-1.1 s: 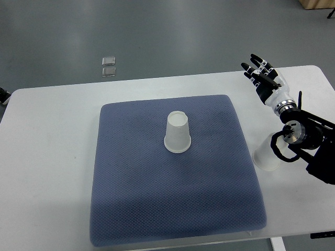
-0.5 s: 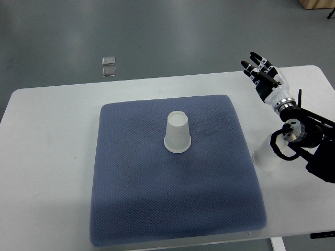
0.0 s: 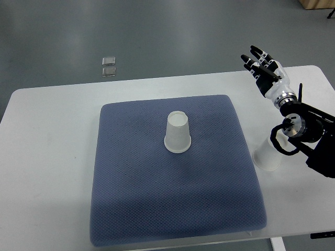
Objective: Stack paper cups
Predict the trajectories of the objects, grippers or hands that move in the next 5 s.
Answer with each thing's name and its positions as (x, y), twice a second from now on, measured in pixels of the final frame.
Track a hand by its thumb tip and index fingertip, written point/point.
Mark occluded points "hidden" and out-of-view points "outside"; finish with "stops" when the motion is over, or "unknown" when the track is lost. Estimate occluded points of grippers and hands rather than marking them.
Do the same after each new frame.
white paper cup: (270, 152) (270, 152) (270, 152) (270, 152) (270, 152) (270, 152) (270, 153) (271, 153) (272, 154) (273, 152) (270, 121)
five-fingered robot hand: (242, 56)/(252, 47) (248, 44)/(258, 30) (260, 69)/(260, 48) (278, 116)/(262, 94) (279, 132)/(261, 114) (281, 148)/(259, 134) (282, 158)/(259, 147) (281, 160)/(260, 149) (279, 161)/(261, 150) (278, 158)/(261, 148) (275, 126)/(258, 117)

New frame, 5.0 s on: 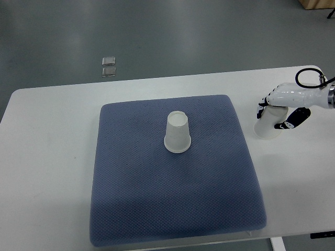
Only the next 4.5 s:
white paper cup: (271, 121) (230, 98) (200, 92) (185, 98) (181, 104) (179, 110) (178, 128) stops
five-fingered robot hand: (275, 127)/(258, 117) (237, 103)/(217, 95) (207, 97)/(187, 88) (191, 102)/(172, 93) (187, 109)/(168, 100) (184, 116)/(166, 107) (191, 121)/(165, 110) (194, 101)/(171, 86) (202, 55)/(193, 30) (230, 32)/(239, 17)

